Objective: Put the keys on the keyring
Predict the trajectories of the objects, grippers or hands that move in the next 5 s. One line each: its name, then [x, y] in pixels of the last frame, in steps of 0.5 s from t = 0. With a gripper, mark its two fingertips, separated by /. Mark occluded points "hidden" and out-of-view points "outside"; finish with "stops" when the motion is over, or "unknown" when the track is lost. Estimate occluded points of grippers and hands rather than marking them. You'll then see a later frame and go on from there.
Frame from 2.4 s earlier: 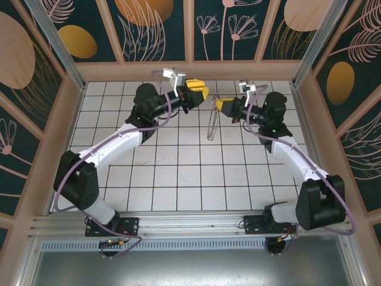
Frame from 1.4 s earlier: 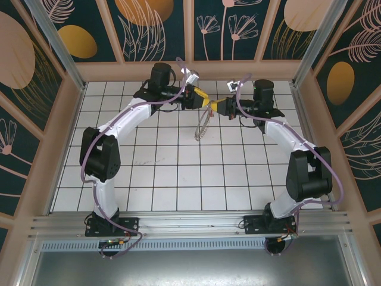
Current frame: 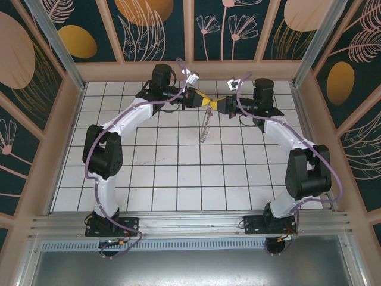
large metal keyring with small rings: [206, 124] [206, 123] [208, 124] [207, 119] [207, 118] [208, 120] [208, 121] [204, 116] [203, 119] [205, 115] [206, 114]
key with red tag: [210, 113] [210, 113] [211, 117] [208, 109] [208, 107] [209, 109] [209, 110] [207, 109] [208, 108] [207, 104] [207, 105]
robot's left gripper: [208, 100]/[208, 100] [208, 101]/[208, 101] [208, 108]/[208, 108] [204, 97]/[204, 97] [206, 97]/[206, 97] [209, 99]/[209, 99] [209, 98]/[209, 98] [209, 98]/[209, 98] [205, 96]/[205, 96] [202, 93]/[202, 93] [202, 92]/[202, 92]
robot's right gripper: [211, 104]/[211, 104] [211, 104]/[211, 104] [217, 101]/[219, 99] [227, 107]/[230, 105] [213, 110]/[216, 107] [209, 108]/[211, 106] [208, 110]/[208, 110] [202, 112]/[202, 112] [219, 112]/[222, 109] [220, 96]/[223, 94] [208, 98]/[209, 98]

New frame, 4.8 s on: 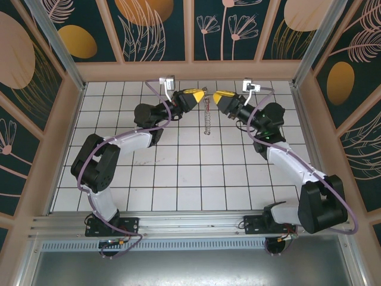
large metal keyring with small rings: [207, 114] [205, 114] [203, 115] [203, 115] [203, 115] [204, 114] [203, 115] [203, 116] [211, 105] [208, 114] [208, 115]
key with red tag: [208, 105] [207, 104] [206, 105] [206, 105] [207, 104] [207, 104] [207, 104] [208, 105] [213, 98] [211, 103] [211, 104]
robot's left gripper: [202, 92]/[202, 92] [202, 92]/[202, 92] [202, 92]/[202, 92] [203, 91]/[203, 91] [202, 91]/[202, 91] [202, 91]/[202, 91] [202, 91]/[202, 91] [203, 91]/[204, 92] [199, 76]/[201, 80] [205, 86]/[206, 89] [206, 91]/[207, 93]
robot's right gripper: [215, 94]/[216, 93] [205, 105]/[205, 105] [216, 103]/[218, 100] [214, 92]/[217, 91] [210, 90]/[212, 89] [209, 91]/[210, 90] [208, 91]/[208, 91] [211, 90]/[211, 90] [215, 85]/[215, 85] [212, 92]/[212, 92] [212, 92]/[212, 92]

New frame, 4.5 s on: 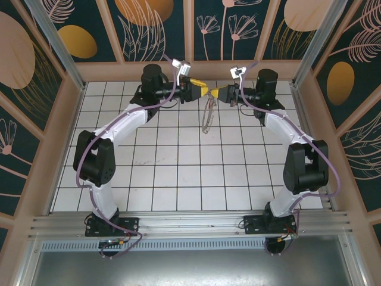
large metal keyring with small rings: [208, 114] [208, 115] [207, 117] [206, 117] [206, 114] [206, 114] [205, 114] [202, 109] [203, 109] [201, 108] [200, 107]
key with red tag: [211, 103] [211, 104] [210, 105] [209, 106] [209, 105] [210, 106] [209, 105] [207, 100] [208, 100] [204, 101] [202, 100]
robot's left gripper: [205, 85]/[206, 88] [206, 91]/[207, 93] [206, 91]/[207, 94] [207, 91]/[208, 92] [207, 92]/[208, 92] [207, 93]/[207, 93] [206, 93]/[206, 93] [202, 88]/[202, 88] stops
robot's right gripper: [212, 92]/[212, 92] [212, 92]/[212, 92] [212, 92]/[212, 92] [211, 92]/[211, 92] [211, 92]/[211, 92] [211, 92]/[211, 92] [215, 91]/[217, 90] [215, 101]/[216, 100] [208, 100]/[210, 98] [205, 100]/[206, 100] [199, 102]/[199, 102]

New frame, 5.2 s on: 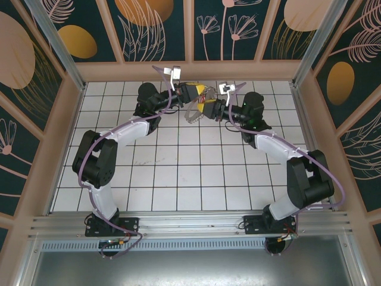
large metal keyring with small rings: [199, 106] [201, 111] [202, 112] [203, 112] [202, 112] [201, 113] [206, 113] [208, 110] [209, 113] stops
key with red tag: [202, 99] [205, 103] [207, 104] [207, 104] [207, 104] [207, 102] [208, 102] [213, 102] stops
robot's left gripper: [203, 86]/[203, 86] [202, 89]/[202, 89] [203, 89]/[203, 89] [203, 89]/[203, 89] [204, 89]/[204, 89] [204, 89]/[204, 89] [204, 89]/[204, 89] [202, 87]/[204, 89] [206, 90]/[207, 92] [207, 92]/[209, 95] [208, 92]/[210, 94]
robot's right gripper: [198, 105]/[200, 103] [215, 101]/[218, 100] [213, 92]/[215, 93] [210, 89]/[212, 89] [209, 90]/[209, 90] [208, 90]/[209, 90] [208, 90]/[208, 90] [213, 89]/[213, 89] stops

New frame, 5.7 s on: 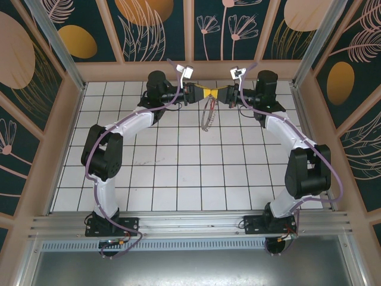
large metal keyring with small rings: [209, 113] [210, 114] [209, 113] [207, 111] [205, 108] [208, 107] [204, 105] [204, 105] [205, 105] [204, 109] [202, 109]
key with red tag: [213, 104] [213, 104] [210, 104] [208, 101] [208, 98] [207, 101] [202, 101] [203, 99] stops
robot's left gripper: [209, 91]/[209, 91] [209, 92]/[209, 92] [208, 94]/[208, 94] [205, 86]/[205, 86] [206, 87]/[206, 87] [207, 88]/[207, 88] [207, 88]/[207, 88] [205, 87]/[205, 87] [202, 84]/[202, 84] stops
robot's right gripper: [212, 92]/[212, 92] [212, 91]/[212, 91] [216, 92]/[219, 91] [220, 101]/[224, 100] [208, 101]/[211, 99] [207, 100]/[207, 100] [203, 100]/[203, 100] [218, 105]/[222, 104] [224, 86]/[226, 88] [214, 84]/[215, 85] [210, 84]/[211, 85]

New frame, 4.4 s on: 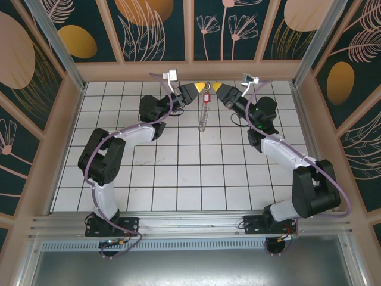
robot's right gripper: [214, 84]/[216, 85] [210, 83]/[211, 85] [209, 84]/[209, 84] [210, 84]/[210, 84] [215, 83]/[215, 83] [210, 88]/[210, 88] [209, 88]/[209, 88] [209, 88]/[209, 88] [209, 87]/[209, 87] [208, 88]/[208, 88] [214, 86]/[215, 86]

